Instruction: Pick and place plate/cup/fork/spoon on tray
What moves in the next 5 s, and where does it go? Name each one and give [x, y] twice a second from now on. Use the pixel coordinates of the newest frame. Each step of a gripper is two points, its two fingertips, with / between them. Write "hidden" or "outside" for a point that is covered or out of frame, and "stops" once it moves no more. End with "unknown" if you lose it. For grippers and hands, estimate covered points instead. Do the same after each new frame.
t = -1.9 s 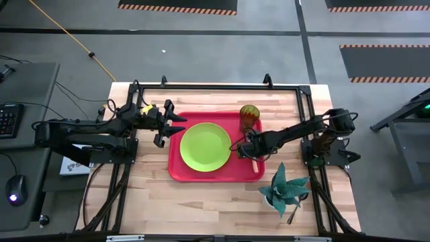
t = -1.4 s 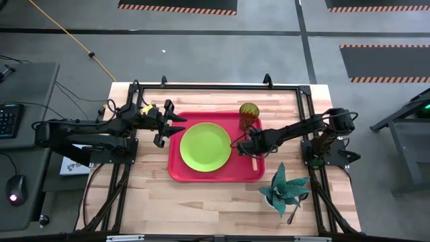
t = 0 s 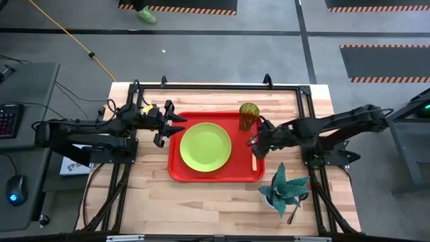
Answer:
robot's right gripper: [255, 147]/[261, 142] [253, 136]/[258, 129] [253, 136]/[257, 129] [259, 150]/[260, 143] [278, 197]/[278, 190] [295, 219]/[301, 211] [300, 228]/[307, 220] [298, 229]/[307, 224] [293, 213]/[303, 211] [292, 209]/[301, 208] [292, 209]/[293, 209]

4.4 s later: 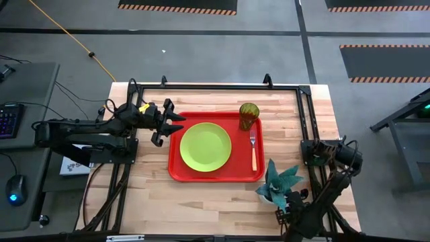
dark metal spoon: [299, 204] [299, 204] hidden hidden hidden [299, 190] [299, 190] [298, 190] [299, 192] [300, 195] [300, 197]
succulent in white pot: [278, 186] [277, 185] [276, 184] [277, 184] [278, 182] [279, 180] [279, 180] [264, 190] [260, 192] stops
robot's right gripper: [293, 210]/[302, 208] [293, 209]/[295, 209] [293, 207]/[293, 207] [293, 199]/[294, 198] [298, 191]/[305, 187] [299, 175]/[304, 172] [299, 163]/[306, 161] [284, 170]/[290, 167] [284, 173]/[289, 169] [281, 171]/[286, 166] [281, 176]/[284, 172]

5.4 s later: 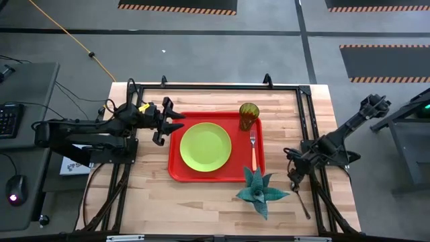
dark metal spoon: [300, 199] [300, 199] [298, 200] [297, 201] [286, 170] [265, 153] [246, 145] [242, 152] stops
robot's right gripper: [291, 181]/[295, 177] [292, 185]/[296, 181] [293, 184]/[296, 181] [294, 185]/[294, 185] [288, 160]/[288, 160] [267, 124]/[267, 124] [244, 131]/[244, 131] [240, 136]/[240, 136] stops

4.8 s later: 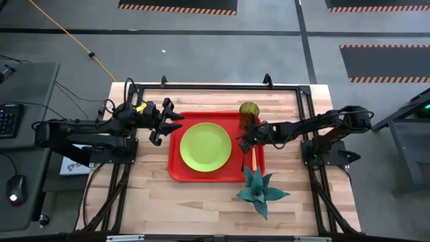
robot's left gripper: [185, 118]/[183, 125] [185, 118]/[183, 125] [185, 118]/[183, 125] [185, 118]/[183, 125] [185, 118]/[183, 125] [186, 119]/[184, 125] [182, 124]/[179, 130] [179, 120]/[179, 120] [174, 134]/[174, 134] [168, 134]/[168, 134] [170, 135]/[170, 135]
robot's right gripper: [243, 136]/[243, 136] [242, 134]/[242, 134] [242, 134]/[242, 134] [242, 134]/[243, 133] [241, 137]/[244, 135] [252, 148]/[254, 146] [265, 129]/[265, 128] [269, 118]/[269, 118] [266, 123]/[266, 123] [266, 123]/[266, 123] [275, 124]/[275, 124]

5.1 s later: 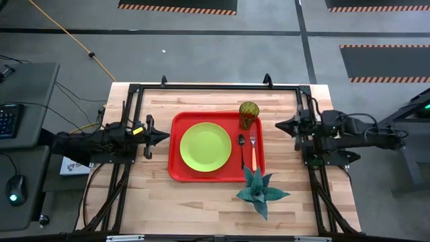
robot's right gripper: [275, 125]/[275, 125] [278, 128]/[278, 128] [269, 138]/[269, 138] stops

